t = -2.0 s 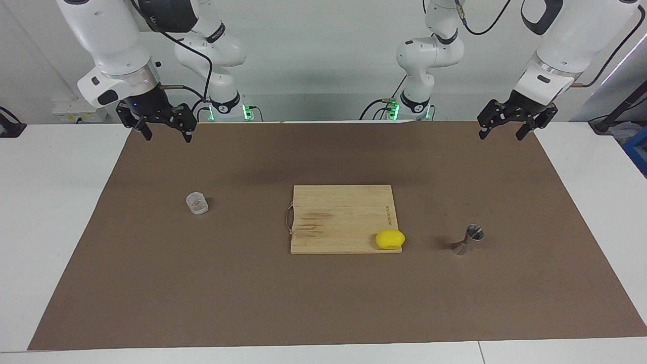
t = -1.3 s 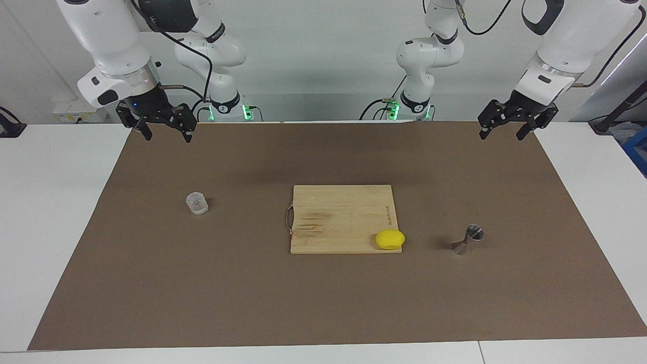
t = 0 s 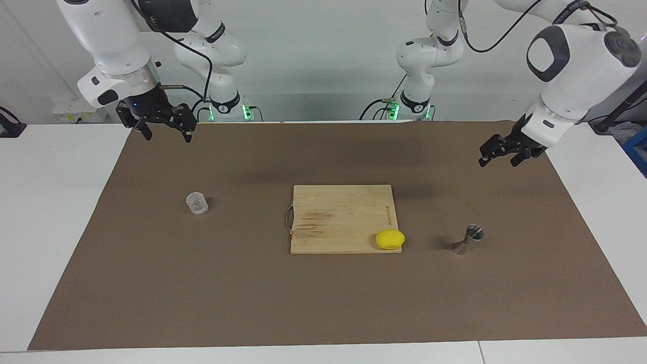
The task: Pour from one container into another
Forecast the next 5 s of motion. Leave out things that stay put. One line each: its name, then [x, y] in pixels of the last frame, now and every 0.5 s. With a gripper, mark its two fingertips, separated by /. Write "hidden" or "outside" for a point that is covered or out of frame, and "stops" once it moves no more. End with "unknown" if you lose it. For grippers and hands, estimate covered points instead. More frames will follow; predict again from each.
metal jigger: [468, 240] [468, 240] [468, 240] [468, 240] [468, 240] [468, 240] [468, 240] [468, 240] [445, 236] [402, 229] [358, 223]
robot's left gripper: [483, 162]/[514, 161] [496, 187]/[511, 182] [511, 216]/[496, 195] [506, 230]/[483, 206] [499, 237]/[475, 213] [490, 243]/[467, 220] [489, 245]/[465, 221] [483, 242]/[468, 228] [475, 241]/[462, 228] [419, 233]/[410, 217] [366, 224]/[359, 208]

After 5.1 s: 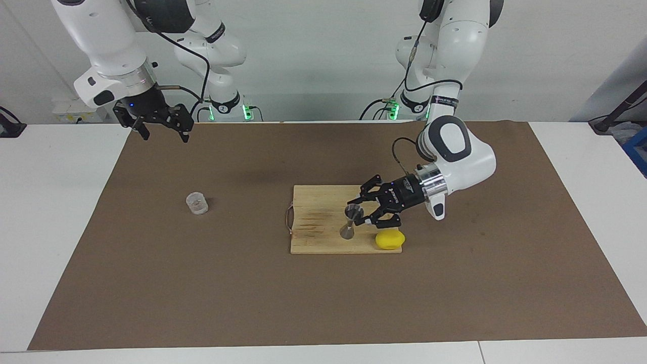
metal jigger: [350, 221] [318, 219] stops
robot's left gripper: [357, 223]/[351, 207] [320, 221]/[313, 206] [315, 221]/[308, 207] [315, 223]/[308, 210] [315, 224]/[308, 210] [322, 228]/[308, 202] [324, 228]/[310, 202] [341, 216]/[329, 190] [402, 220]/[392, 197] [448, 219]/[443, 199] [477, 204]/[479, 186]
robot's right gripper: [148, 137]/[185, 139] [148, 136]/[184, 139] [151, 133]/[181, 144] [153, 148]/[172, 167] [163, 173]/[168, 198] [173, 189]/[172, 213] [182, 192]/[180, 216] [187, 196]/[184, 219] [195, 195]/[193, 217] [198, 196]/[195, 218] [201, 196]/[198, 218]

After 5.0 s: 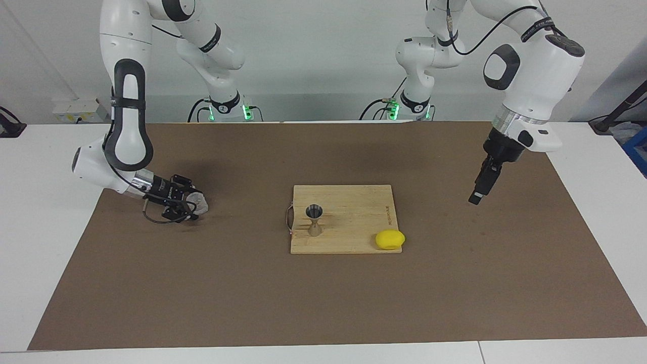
small clear cup: [197, 203] [197, 204] [198, 203] [216, 202] [257, 207] [282, 207] [296, 209] stops
robot's left gripper: [476, 202]/[480, 185] [471, 177]/[496, 170] [470, 146]/[502, 144] [477, 137]/[510, 134] [479, 135]/[512, 133] [485, 137]/[518, 135] stops
robot's right gripper: [201, 196]/[198, 218] [204, 202]/[201, 215] [202, 200]/[199, 213] [231, 199]/[228, 214] [262, 206]/[259, 220] [283, 206]/[280, 221] [295, 208]/[294, 222] stops

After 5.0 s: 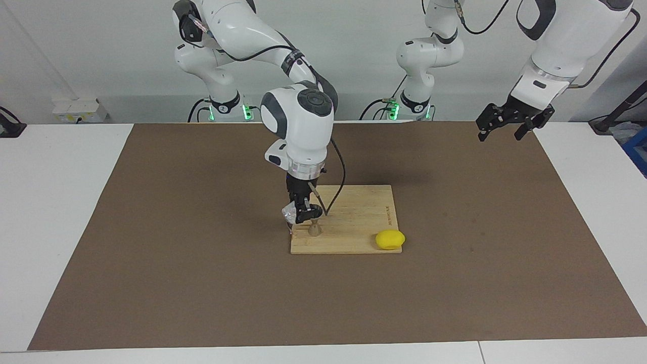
small clear cup: [293, 212] [291, 213] [294, 210] [297, 207] [296, 207] [294, 209] [292, 211] [280, 214] [261, 218] [230, 218] [209, 212]
robot's right gripper: [294, 208]/[299, 221] [293, 209]/[299, 222] [294, 208]/[301, 221] [297, 205]/[304, 218] [297, 205]/[304, 218] [295, 206]/[301, 219] [292, 207]/[297, 220] [285, 209]/[288, 223] [261, 217]/[262, 232] [233, 215]/[231, 229] [213, 210]/[211, 223]

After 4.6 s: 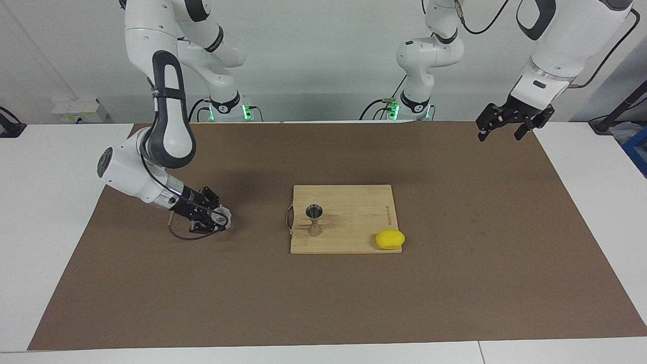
small clear cup: [220, 217] [206, 210] [196, 205] stops
robot's right gripper: [228, 215]/[225, 229] [207, 207]/[205, 220] [201, 201]/[199, 215] [198, 195]/[195, 218] [187, 188]/[187, 210] [191, 184]/[210, 196] [197, 183]/[226, 188] [174, 160]/[207, 164] [155, 141]/[191, 147] [156, 138]/[192, 143] [158, 139]/[195, 142]

